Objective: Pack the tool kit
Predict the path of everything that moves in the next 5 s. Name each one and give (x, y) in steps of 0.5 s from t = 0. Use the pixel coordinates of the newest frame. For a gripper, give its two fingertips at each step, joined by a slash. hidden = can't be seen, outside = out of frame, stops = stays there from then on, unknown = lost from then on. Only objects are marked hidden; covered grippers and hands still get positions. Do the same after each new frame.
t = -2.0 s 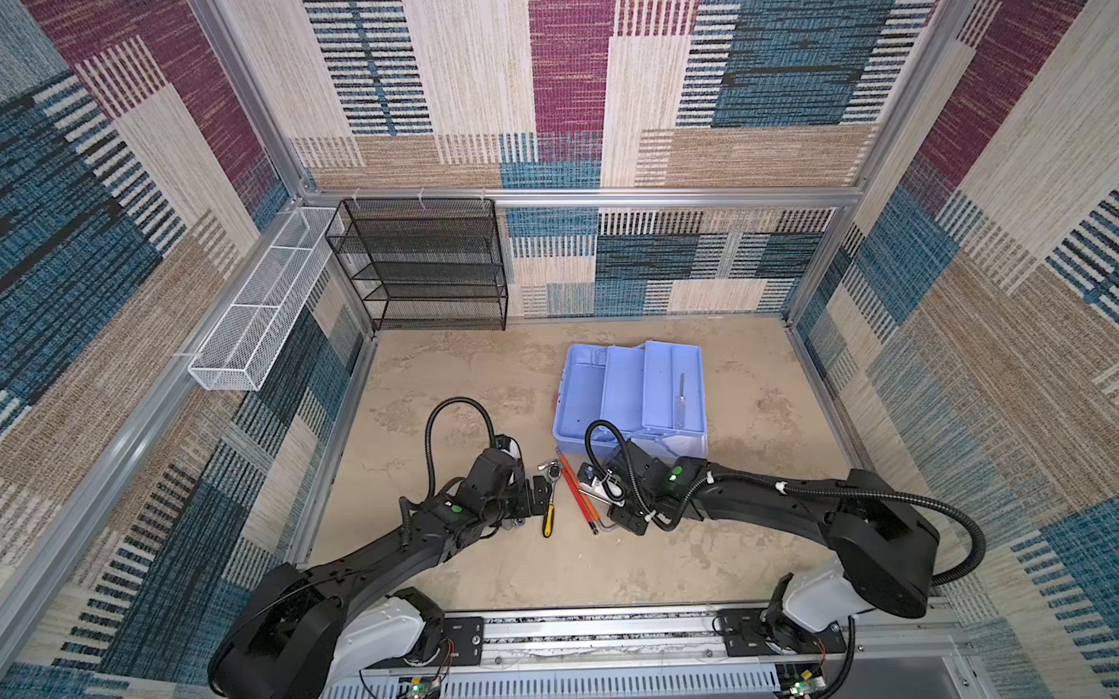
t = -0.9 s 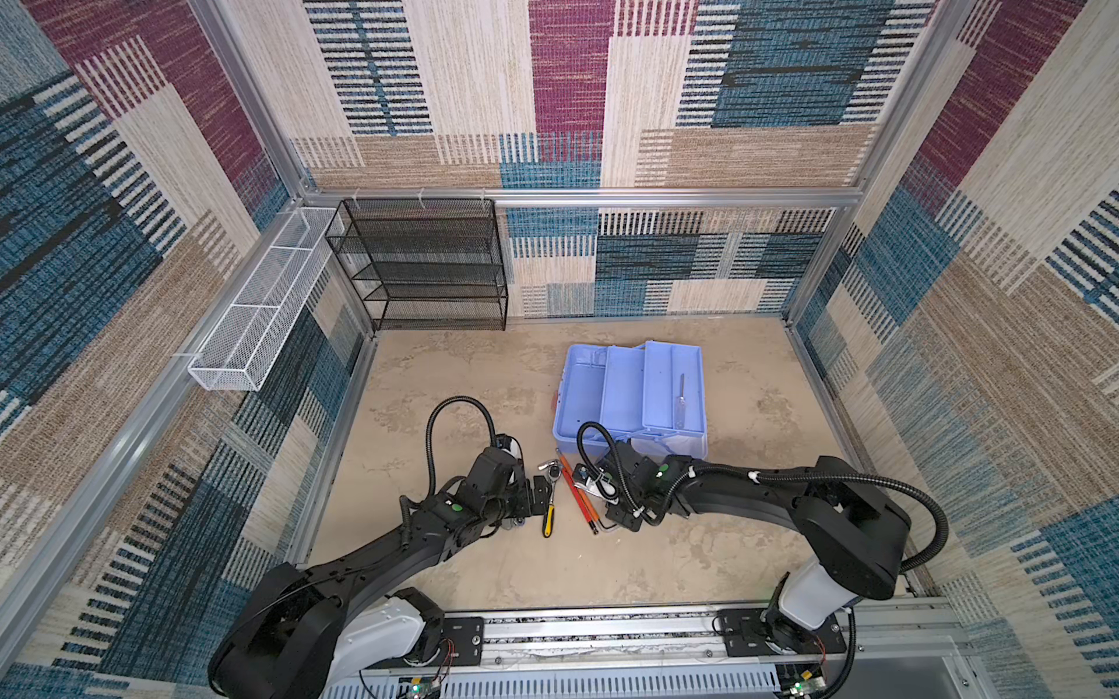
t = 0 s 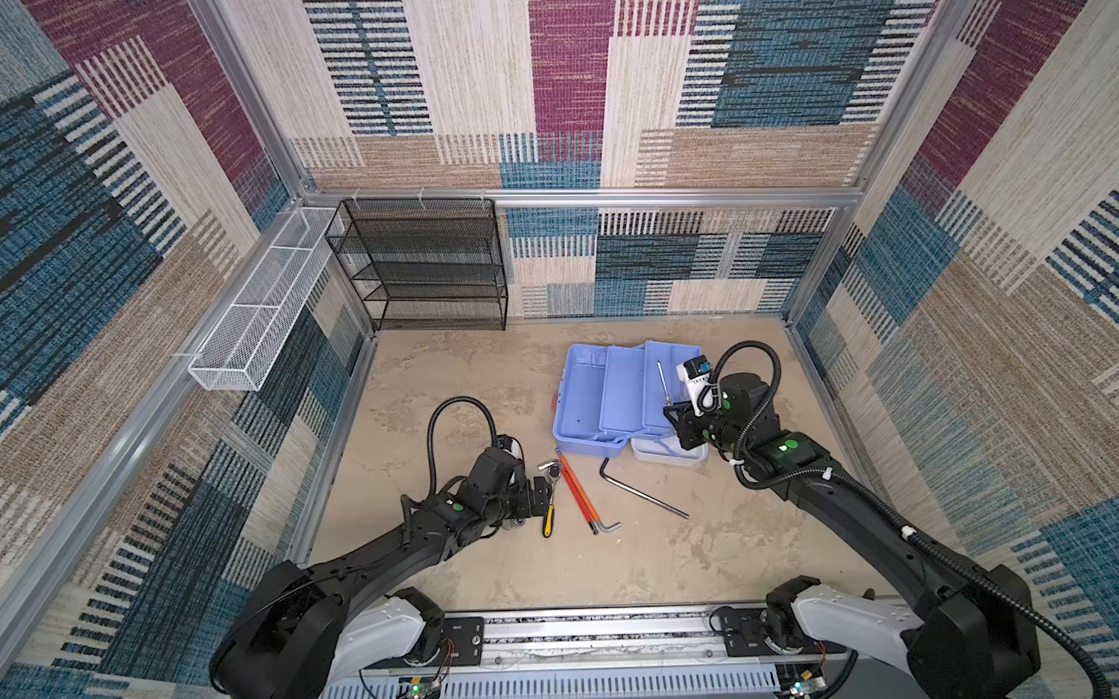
small hex key: (664, 383) (676, 385) (687, 388) stops
yellow-handled ratchet: (549, 502) (549, 502) (549, 502) (549, 502) (549, 502) (549, 502) (547, 500) (552, 492) (569, 471) (627, 411) (651, 395)
robot's left gripper: (510, 493)/(550, 490) (516, 495)/(555, 494) (516, 496)/(556, 495) (519, 498)/(556, 499) (529, 496)/(559, 498) (541, 491)/(558, 492) (550, 487)/(551, 487) (545, 493)/(549, 493) (568, 448)/(572, 448) (639, 387)/(642, 388) (661, 372)/(664, 372)
robot's right gripper: (665, 410)/(671, 408) (692, 401)/(699, 402) (689, 399)/(701, 401) (689, 387)/(716, 389) (685, 398)/(711, 398) (688, 405)/(716, 403) (688, 405)/(717, 402) (690, 406)/(720, 404) (689, 411)/(726, 408) (693, 410)/(732, 409) (696, 408)/(736, 408)

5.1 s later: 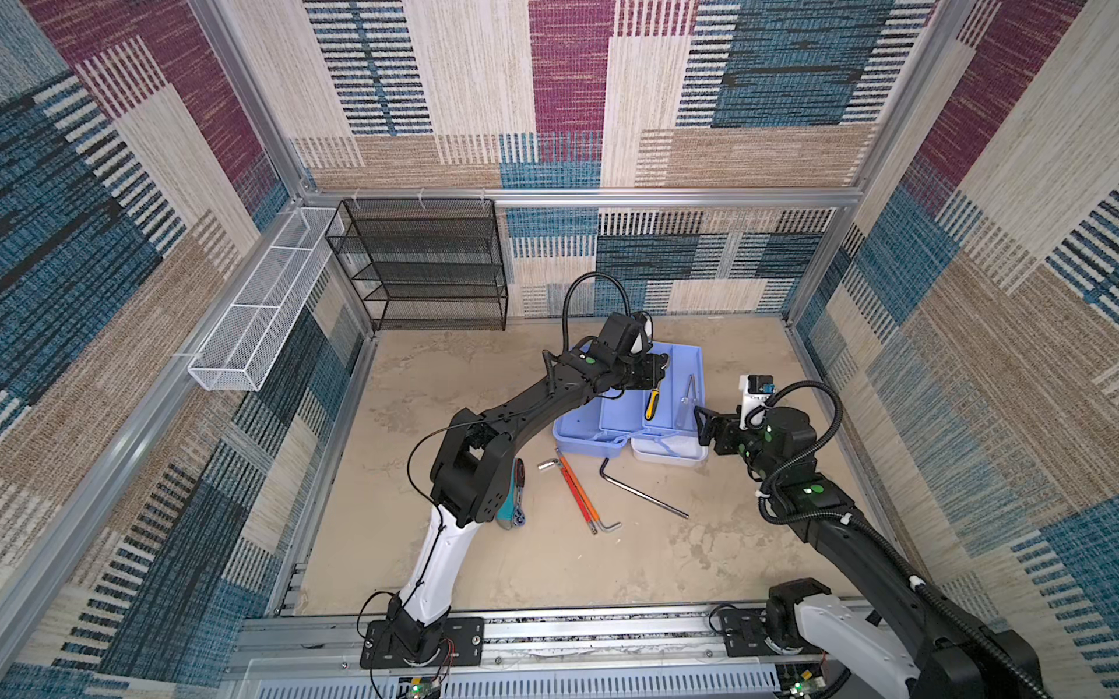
robot's left gripper: (661, 374)/(664, 374) (655, 378)/(658, 378) (645, 376)/(659, 375) (635, 379)/(651, 377) (588, 405)/(609, 405) (522, 447)/(546, 446) (507, 475)/(529, 474) (507, 488)/(524, 488) (517, 494)/(525, 494) (525, 490)/(528, 489) (528, 475)/(530, 475)
robot's right gripper: (696, 409)/(736, 408) (696, 408)/(736, 408) (696, 406)/(735, 406) (691, 402)/(726, 402) (680, 396)/(708, 396) (656, 389)/(680, 389) (645, 390)/(663, 390) (642, 391)/(661, 391) (645, 392)/(666, 392) (660, 389)/(682, 390) (648, 385)/(671, 386)

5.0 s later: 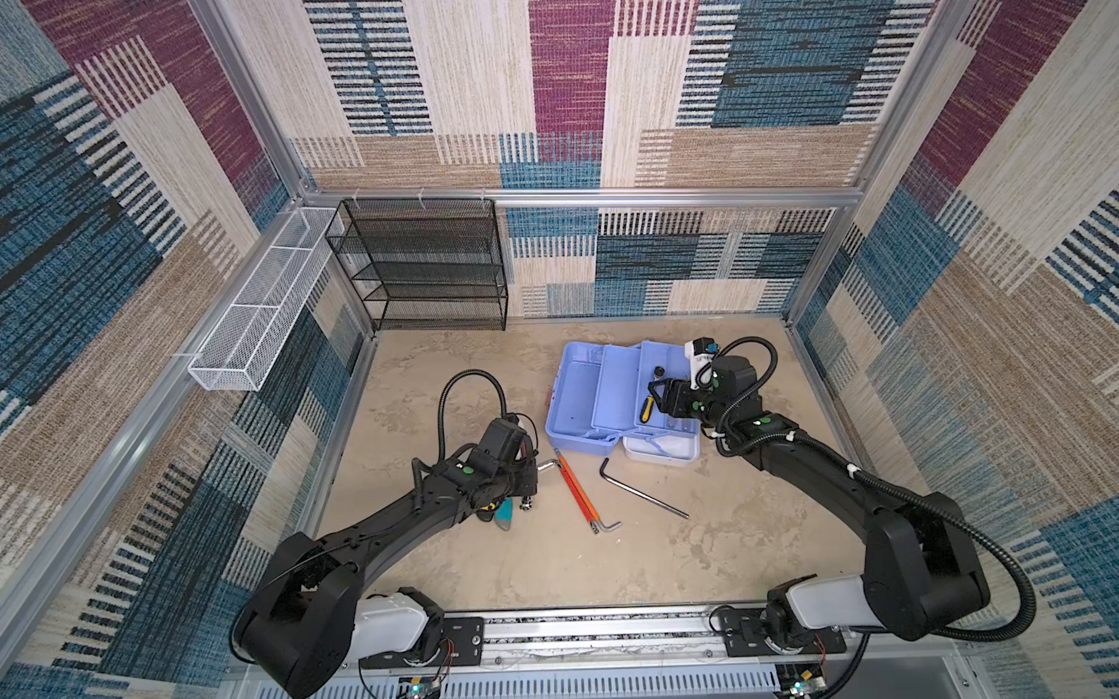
red and black ratchet: (526, 477) (528, 477) (528, 477) (528, 475) (533, 469) (560, 438) (615, 399) (658, 389) stops
robot's left gripper: (528, 475)/(530, 475) (528, 476)/(531, 476) (528, 479)/(530, 479) (529, 474)/(532, 474) (533, 471)/(535, 471) (558, 444)/(561, 444) (619, 400)/(622, 400) (664, 389)/(666, 390) (663, 393)/(666, 393) (654, 391)/(667, 393) (651, 386)/(671, 389)
robot's right gripper: (649, 385)/(673, 387) (638, 388)/(660, 391) (634, 387)/(656, 392) (633, 387)/(656, 392) (626, 386)/(648, 389) (632, 374)/(659, 376) (674, 386)/(708, 391) (691, 403)/(727, 409) stops

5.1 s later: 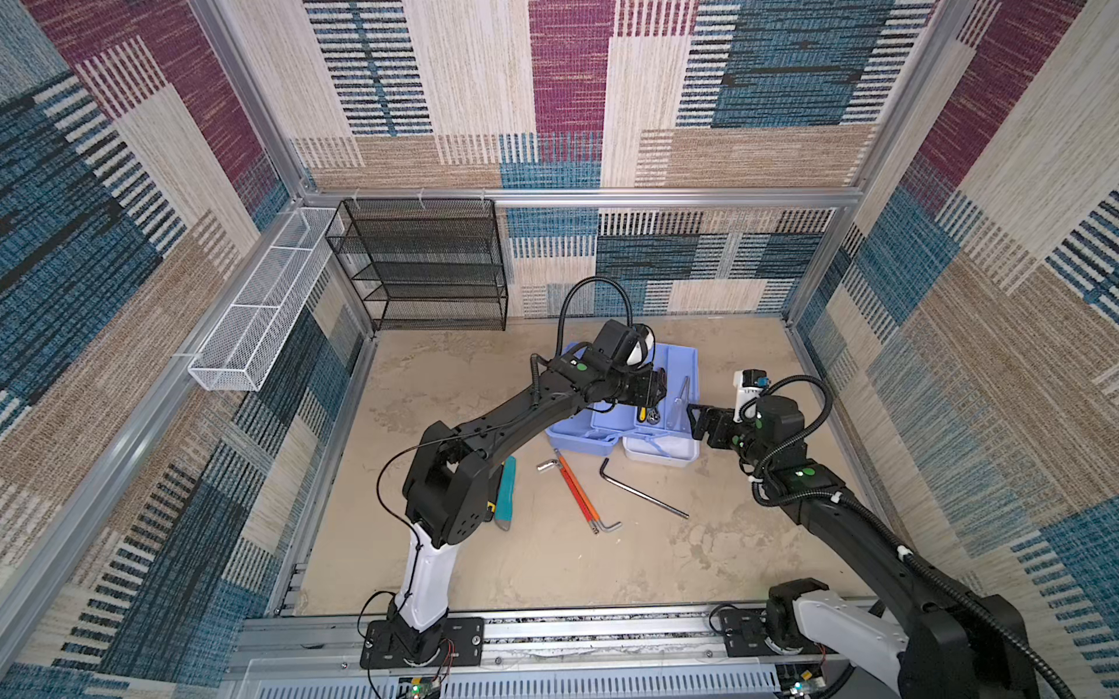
teal utility knife: (507, 493) (507, 493) (507, 493) (507, 493) (507, 493) (517, 495) (530, 498) (542, 498) stops
robot's left gripper: (644, 390)/(665, 393) (580, 413)/(610, 416) (516, 443)/(557, 444) (502, 474)/(535, 475) (500, 487)/(530, 487) (511, 489)/(531, 488) (523, 498)/(541, 495) (523, 506)/(548, 501) (487, 504)/(520, 495) (473, 506)/(507, 494) (466, 511)/(500, 498)
robot's right gripper: (689, 407)/(726, 412) (678, 412)/(706, 410) (637, 426)/(662, 419) (632, 429)/(658, 423) (634, 427)/(661, 422) (635, 427)/(662, 422) (633, 426)/(660, 421) (618, 428)/(644, 423) (596, 445)/(623, 437) (542, 484)/(566, 469) (528, 500)/(550, 485)

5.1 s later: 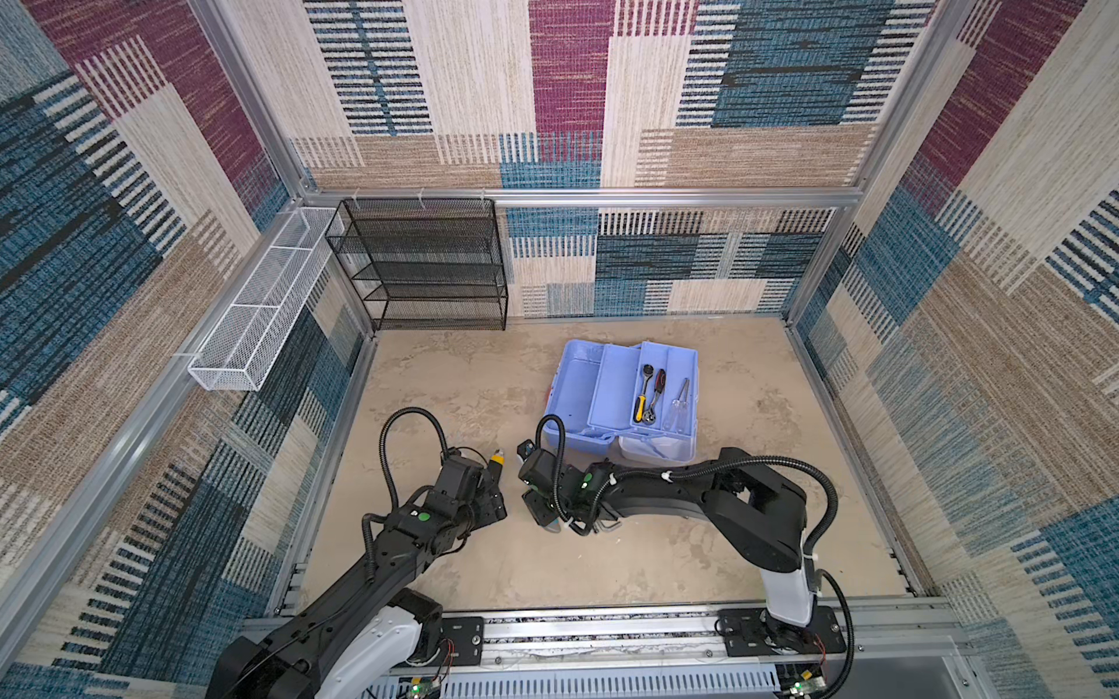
blue toolbox: (622, 398) (622, 398) (622, 398) (622, 398) (622, 398) (622, 398) (622, 398) (638, 406) (654, 414) stops
yellow-handled ratchet: (643, 393) (643, 393) (643, 393) (643, 393) (643, 393) hidden hidden hidden (677, 407) stops
red and black ratchet: (656, 397) (656, 397) (656, 397) (656, 397) (656, 397) hidden hidden hidden (689, 411) stops
teal utility knife: (542, 498) (541, 498) (539, 496) (552, 470) (577, 436) (606, 409) (616, 393) (630, 388) (644, 388) (644, 395) (645, 402)
robot's left gripper: (466, 511)/(500, 498) (465, 510)/(500, 497) (465, 505)/(499, 493) (471, 483)/(506, 472) (499, 437)/(531, 431) (531, 400)/(555, 399) (546, 408)/(555, 407) (563, 422)/(568, 422) (580, 434)/(587, 433) (577, 424)/(592, 423) (572, 423)/(588, 423)
robot's right gripper: (530, 501)/(550, 487) (535, 498)/(545, 490) (535, 501)/(545, 492) (538, 478)/(549, 471) (572, 443)/(583, 438) (605, 414)/(618, 410) (609, 395)/(621, 392) (624, 387)/(636, 385) (637, 385)/(649, 384) (642, 391)/(654, 391) (640, 394)/(652, 395)

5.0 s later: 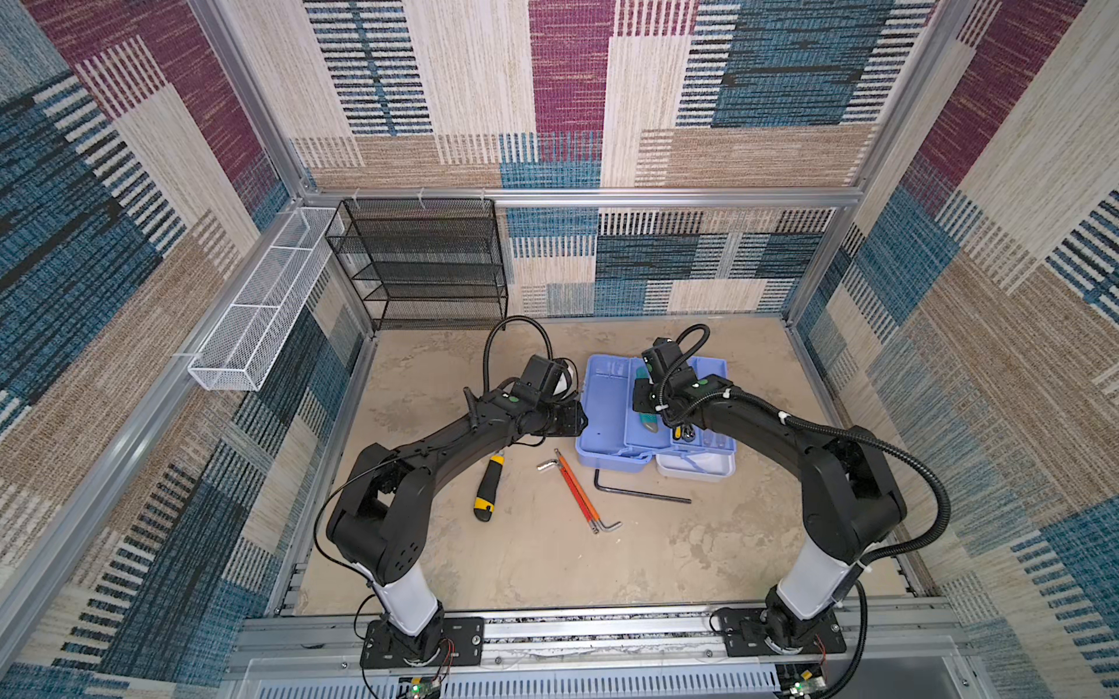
yellow and black utility knife: (490, 486) (490, 486) (490, 486) (490, 486) (490, 486) (490, 486) (490, 486) (486, 486) (484, 486) (495, 472) (556, 407)
robot's left gripper: (572, 423)/(588, 423) (562, 432)/(578, 432) (553, 437)/(568, 436) (531, 437)/(547, 434) (497, 444)/(514, 440) (468, 469)/(495, 462) (469, 483)/(498, 475) (475, 486)/(498, 482) (478, 487)/(491, 485) (488, 472)/(502, 468) (552, 406)/(566, 402)
robot's right gripper: (640, 394)/(652, 395) (641, 403)/(658, 405) (635, 396)/(648, 398) (642, 408)/(646, 409) (645, 411)/(650, 412) (642, 398)/(653, 400) (634, 372)/(663, 372) (671, 359)/(706, 361) (692, 370)/(728, 375) (702, 383)/(737, 390) (701, 385)/(733, 392)

